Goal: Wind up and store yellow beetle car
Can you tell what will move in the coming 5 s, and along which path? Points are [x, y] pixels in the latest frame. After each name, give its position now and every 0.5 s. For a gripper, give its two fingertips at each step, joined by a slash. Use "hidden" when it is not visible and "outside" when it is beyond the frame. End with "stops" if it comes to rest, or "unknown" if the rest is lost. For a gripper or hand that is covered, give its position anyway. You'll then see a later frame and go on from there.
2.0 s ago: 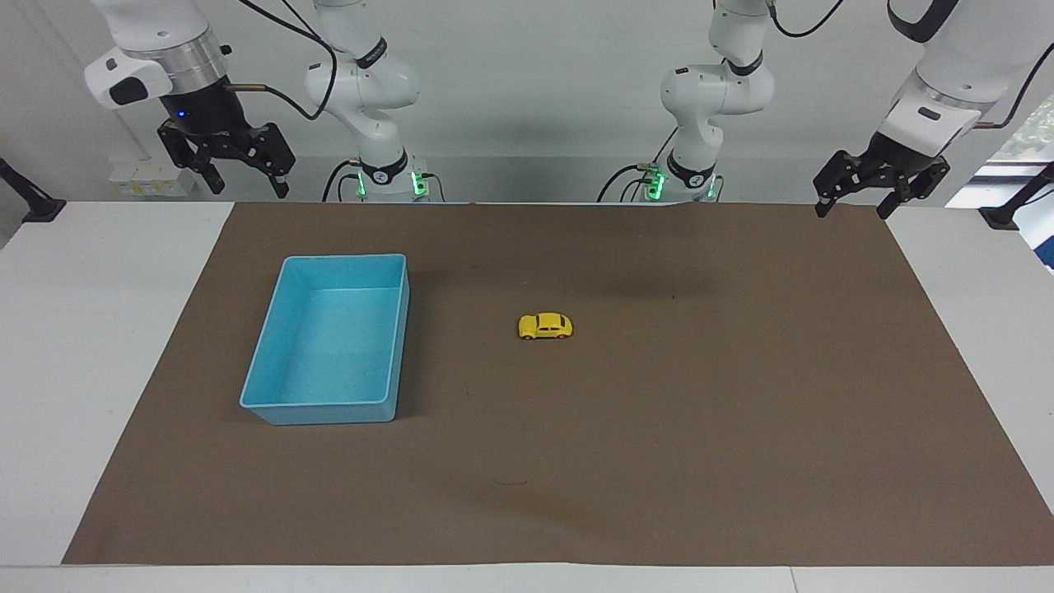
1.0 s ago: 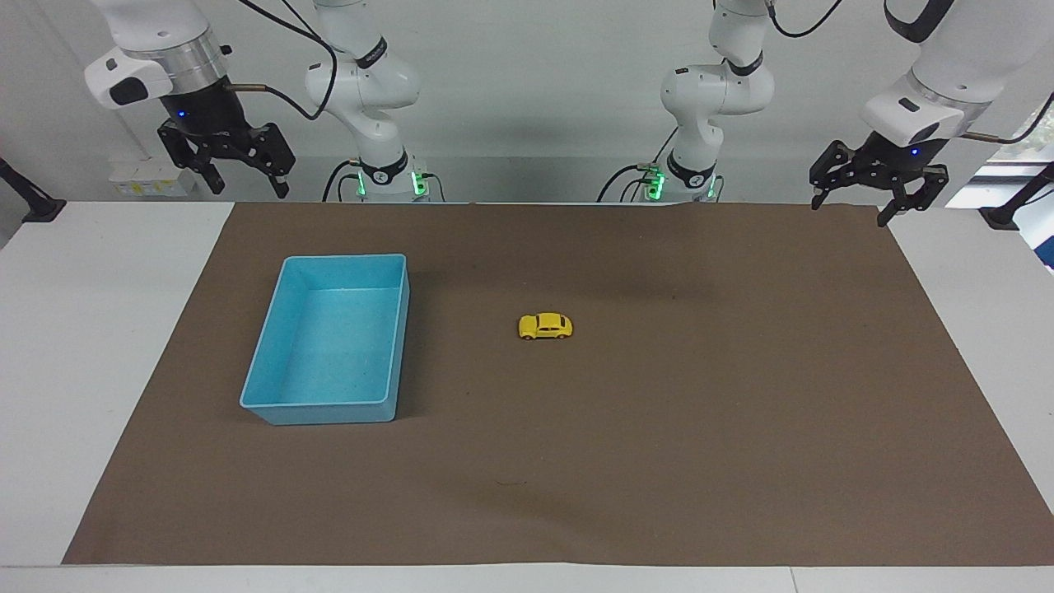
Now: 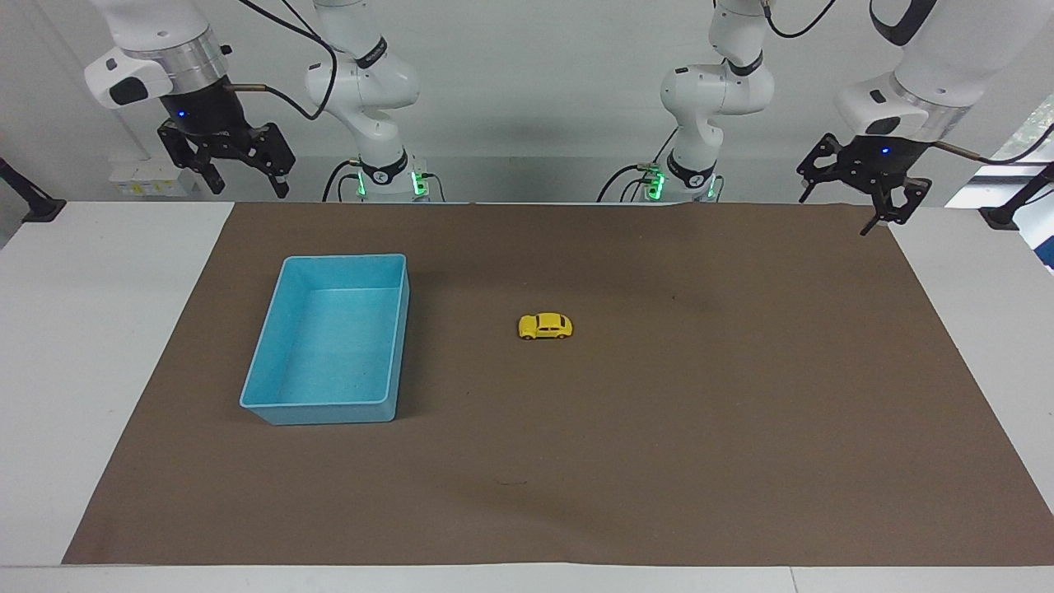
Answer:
yellow beetle toy car: [545, 326] [545, 326] [545, 326] [545, 326] [545, 326] [547, 327] [550, 328] [553, 328] [576, 333] [607, 336] [614, 338]
robot's left gripper: [745, 227]/[786, 266] [685, 261]/[709, 303] [612, 294]/[622, 336] [566, 295]/[573, 333] [537, 299]/[544, 334] [534, 303]/[542, 335] [541, 318]/[546, 334] [550, 320]/[554, 336] [577, 324]/[581, 341] [607, 328]/[611, 345] [636, 333]/[641, 350]

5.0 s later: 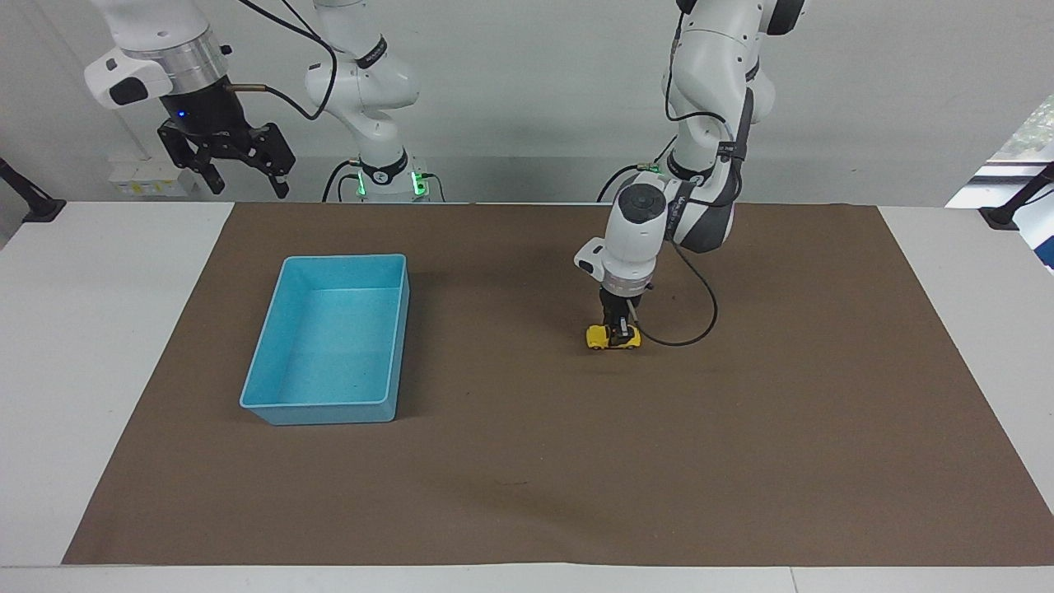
yellow beetle toy car: [614, 338] [665, 344] [665, 344] [538, 341] [444, 341] [432, 341] stops
robot's left gripper: [636, 333]/[641, 350] [660, 336]/[665, 353] [662, 330]/[669, 355] [677, 303]/[701, 340] [740, 305]/[793, 327] [801, 269]/[860, 273] [814, 240]/[874, 241] stops
robot's right gripper: [222, 189]/[282, 193] [222, 189]/[282, 193] [222, 189]/[282, 193] [222, 189]/[282, 193] [222, 189]/[282, 193] [223, 192]/[287, 189] [263, 198]/[324, 176] [323, 220]/[359, 182] [383, 274]/[394, 233] [404, 312]/[409, 273] [411, 335]/[415, 298]

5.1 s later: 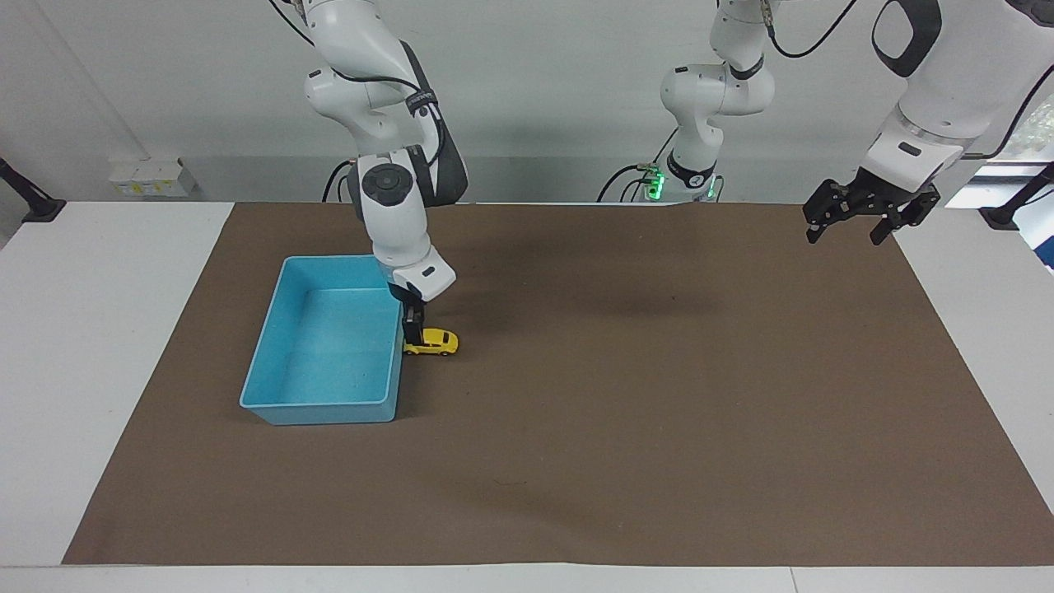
yellow beetle toy car: [432, 341] [432, 341] [438, 339] [442, 332] [428, 321] [355, 321] [339, 327] [344, 330] [348, 337] stops
robot's right gripper: [417, 342]/[420, 305] [430, 353]/[430, 319] [431, 348]/[431, 331] [452, 339]/[452, 321] [398, 324]/[401, 305] [351, 329]/[355, 309] [337, 334]/[340, 315] [343, 338]/[346, 320] [345, 343]/[348, 320] [336, 349]/[347, 310] [316, 325]/[346, 285]

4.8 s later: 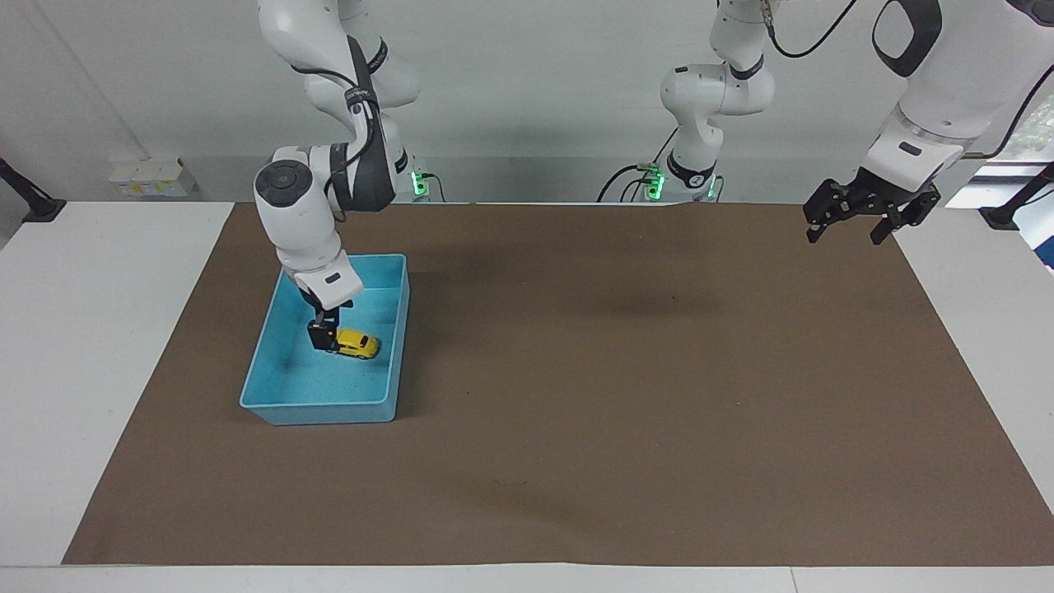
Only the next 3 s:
robot's right gripper: [326, 337]/[345, 296] [294, 300]/[339, 266] [272, 271]/[336, 254] [252, 245]/[312, 242] [229, 224]/[290, 224] stops

